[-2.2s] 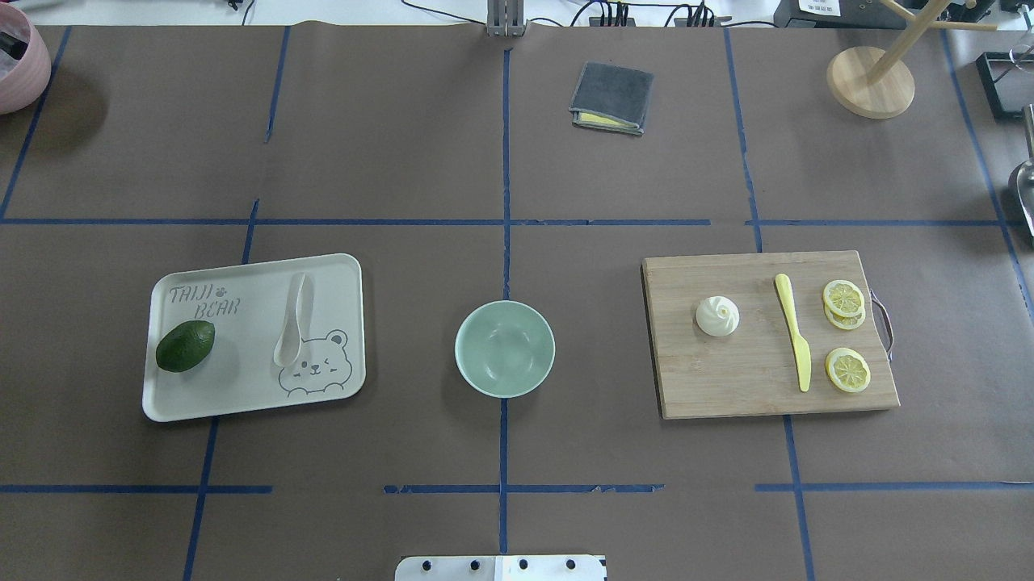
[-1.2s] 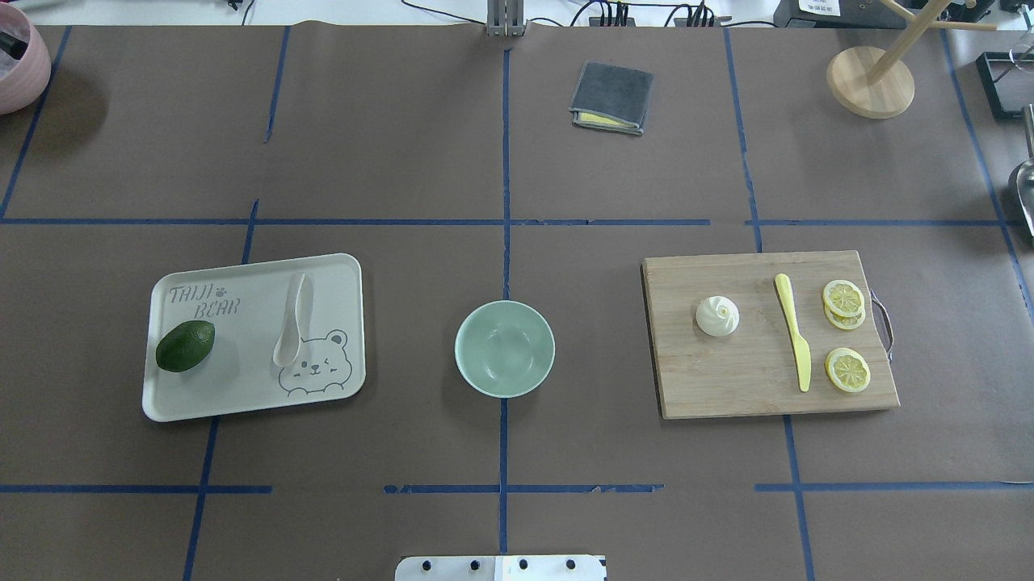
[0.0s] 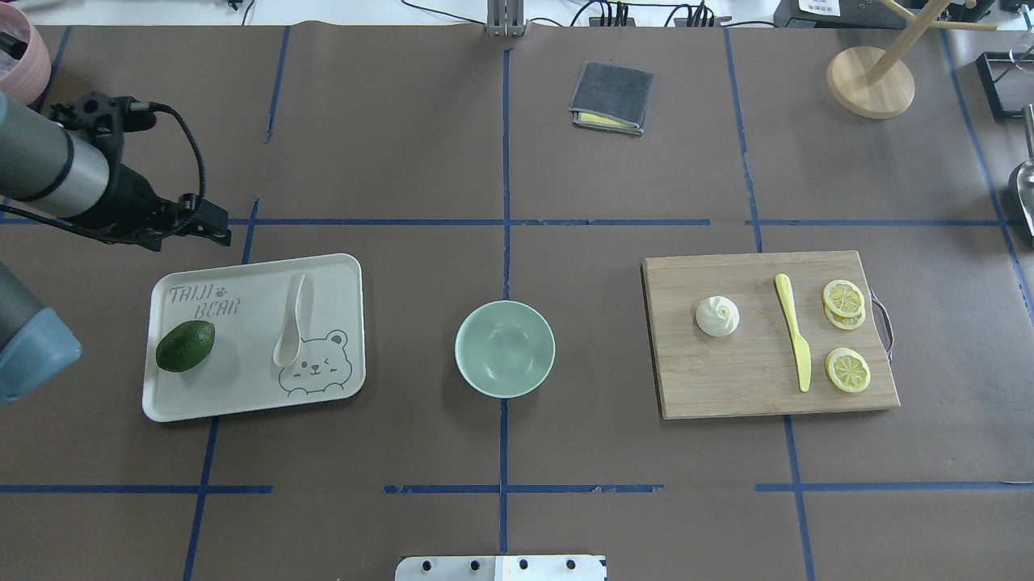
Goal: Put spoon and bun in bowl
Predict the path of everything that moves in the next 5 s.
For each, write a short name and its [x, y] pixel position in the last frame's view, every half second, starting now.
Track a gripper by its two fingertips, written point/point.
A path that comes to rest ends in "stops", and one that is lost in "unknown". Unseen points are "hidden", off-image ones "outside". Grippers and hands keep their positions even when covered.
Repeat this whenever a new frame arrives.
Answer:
white soup spoon: [294, 323] [294, 323] [294, 323] [294, 323] [294, 324] [294, 324] [306, 317] [328, 303] [385, 269] [422, 263] [432, 269]
robot's left gripper: [164, 245]/[228, 241] [243, 283]/[301, 277] [260, 298]/[309, 293] [271, 309]/[310, 306] [279, 313]/[306, 311] [290, 312]/[301, 311] [290, 303]/[301, 302] [316, 284]/[328, 281] [371, 247]/[382, 241] [404, 245]/[414, 238] [416, 252]/[426, 245]
robot's right gripper: outside outside outside outside outside outside outside [938, 188]/[996, 200] [838, 229]/[894, 241] [740, 282]/[796, 291] [703, 315]/[759, 320]

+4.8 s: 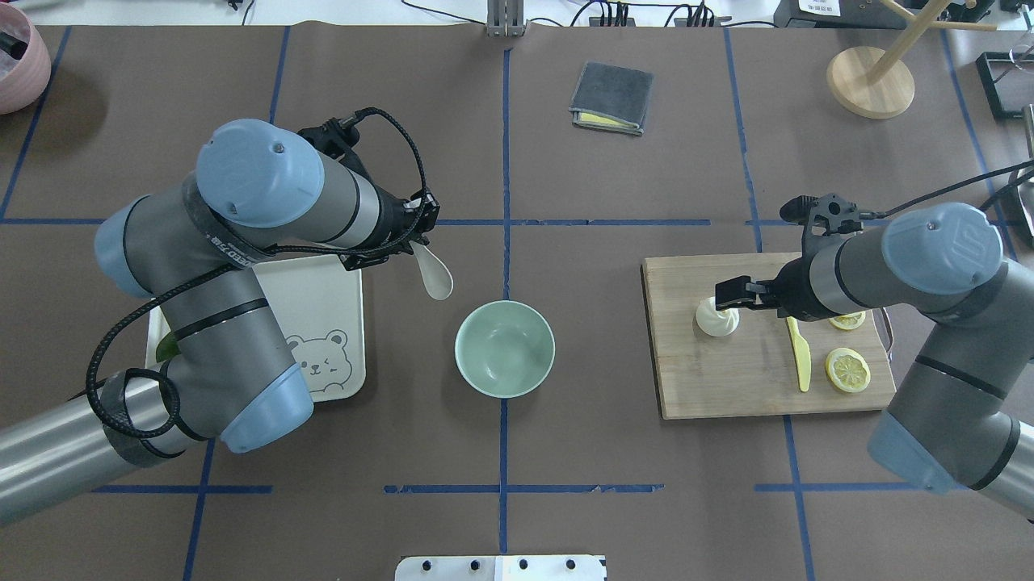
white soup spoon: [430, 265] [435, 273] [436, 274] [436, 274] [453, 291] [491, 322] [499, 332] stops
white steamed bun: [717, 316] [717, 316] [717, 316] [716, 316] [714, 309] [720, 289] [710, 279] [673, 273] [592, 297] [527, 320] [527, 328]
robot's left gripper: [412, 248]/[423, 241] [418, 256]/[428, 249] [419, 256]/[429, 249] [419, 256]/[429, 249] [435, 273]/[445, 266] [476, 303]/[485, 296] [475, 317]/[501, 301] [409, 279]/[470, 253] [311, 220]/[379, 207] [233, 191]/[302, 187] [185, 178]/[256, 179]
robot's right gripper: [717, 305]/[773, 311] [684, 312]/[741, 317] [686, 309]/[742, 313] [692, 312]/[737, 315] [707, 306]/[717, 307] [713, 285]/[722, 286] [709, 277]/[716, 278] [673, 267]/[679, 268] [583, 293]/[590, 294] [515, 315]/[522, 317] [497, 313]/[528, 319]

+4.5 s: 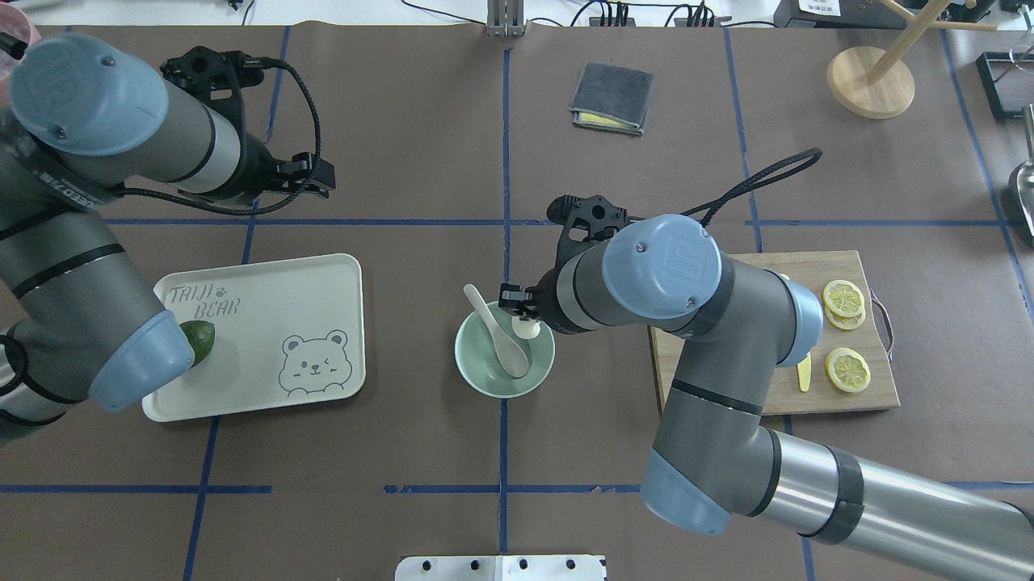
white steamed bun: [527, 320] [527, 328] [527, 336] [522, 353] stops
robot's left gripper: [233, 191]/[302, 187] [185, 178]/[256, 179] [98, 150]/[172, 161] [14, 124]/[91, 142] outside/[5, 155] outside outside outside outside outside outside
robot's right gripper: [515, 315]/[522, 317] [497, 313]/[528, 319] [476, 314]/[540, 326] [470, 323]/[534, 336] [523, 302]/[589, 311] [667, 238]/[732, 237] [855, 198]/[918, 190] outside outside outside outside

